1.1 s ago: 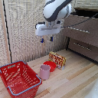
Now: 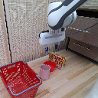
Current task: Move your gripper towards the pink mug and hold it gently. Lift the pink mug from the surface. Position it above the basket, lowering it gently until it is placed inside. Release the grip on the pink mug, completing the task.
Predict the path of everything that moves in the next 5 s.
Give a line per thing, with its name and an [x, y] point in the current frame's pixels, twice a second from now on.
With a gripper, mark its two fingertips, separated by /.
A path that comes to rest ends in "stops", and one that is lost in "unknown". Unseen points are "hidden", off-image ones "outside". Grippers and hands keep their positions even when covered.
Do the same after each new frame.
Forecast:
pink mug: [45, 72] [45, 72] [45, 72] [45, 72] [45, 72] [45, 72] [45, 67] [45, 59] [43, 50] [38, 42] [30, 47]
gripper: [56, 48]/[48, 50] [56, 55]/[48, 57] [55, 61]/[47, 64] [55, 66]/[47, 69] [54, 70]/[46, 73] [51, 70]/[49, 71] [51, 66]/[50, 67] [51, 58]/[50, 59] [49, 47]/[48, 47] [44, 38]/[43, 38] [35, 40]/[34, 40]

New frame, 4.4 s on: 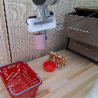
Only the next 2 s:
pink mug: [40, 41] [31, 46] [23, 51] [20, 61] [17, 72]
gripper: [45, 39]/[44, 39] [36, 39]/[36, 39] [30, 48]/[29, 48] [26, 57]/[25, 57] [23, 67]/[22, 68]

